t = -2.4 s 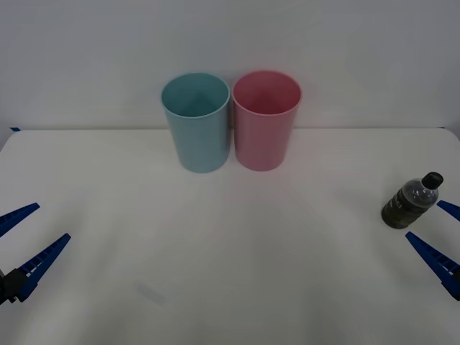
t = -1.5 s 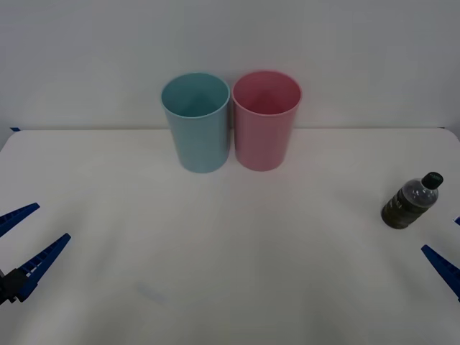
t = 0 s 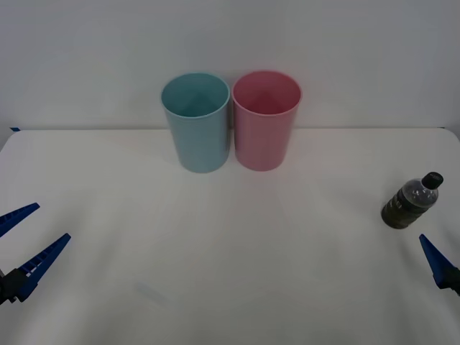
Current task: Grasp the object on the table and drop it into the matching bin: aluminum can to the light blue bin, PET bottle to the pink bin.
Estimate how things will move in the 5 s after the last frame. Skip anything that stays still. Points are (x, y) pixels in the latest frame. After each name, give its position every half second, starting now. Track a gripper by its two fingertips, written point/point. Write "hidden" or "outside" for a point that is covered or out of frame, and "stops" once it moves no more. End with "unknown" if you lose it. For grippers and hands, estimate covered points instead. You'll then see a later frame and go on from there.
PET bottle with black cap: (411, 201) (411, 201) (411, 201) (411, 201) (410, 200) (410, 199) (409, 194) (402, 176) (393, 145) (383, 106) (356, 76)
robot's right gripper: (426, 238)/outside (414, 221)/(457, 216) (400, 209)/(441, 205) (389, 200)/(428, 196) (389, 196)/(420, 193) (400, 196)/(408, 195) (398, 191)/(406, 189) (389, 172)/(397, 170) (377, 143)/(384, 140) (364, 104)/(371, 101) (339, 76)/(346, 73)

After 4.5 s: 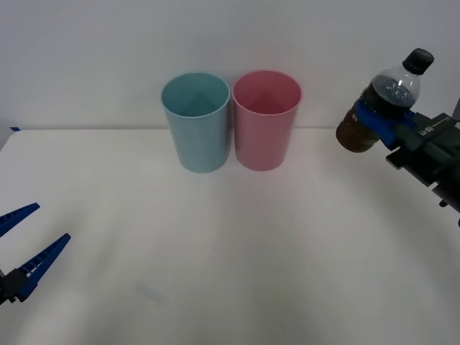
PET bottle with black cap: (382, 103) (354, 74) (329, 53) (310, 40) (291, 39) (277, 44) (267, 105) (261, 127) stops
robot's right gripper: (363, 102)/(370, 99) (337, 74)/(344, 71) (312, 55)/(319, 52) (296, 42)/(303, 40) (273, 43)/(279, 40) (263, 43)/(272, 39) (255, 53)/(286, 39) (277, 73)/(308, 56) (315, 112)/(348, 91) (347, 158)/(383, 134) (381, 198)/(417, 176)

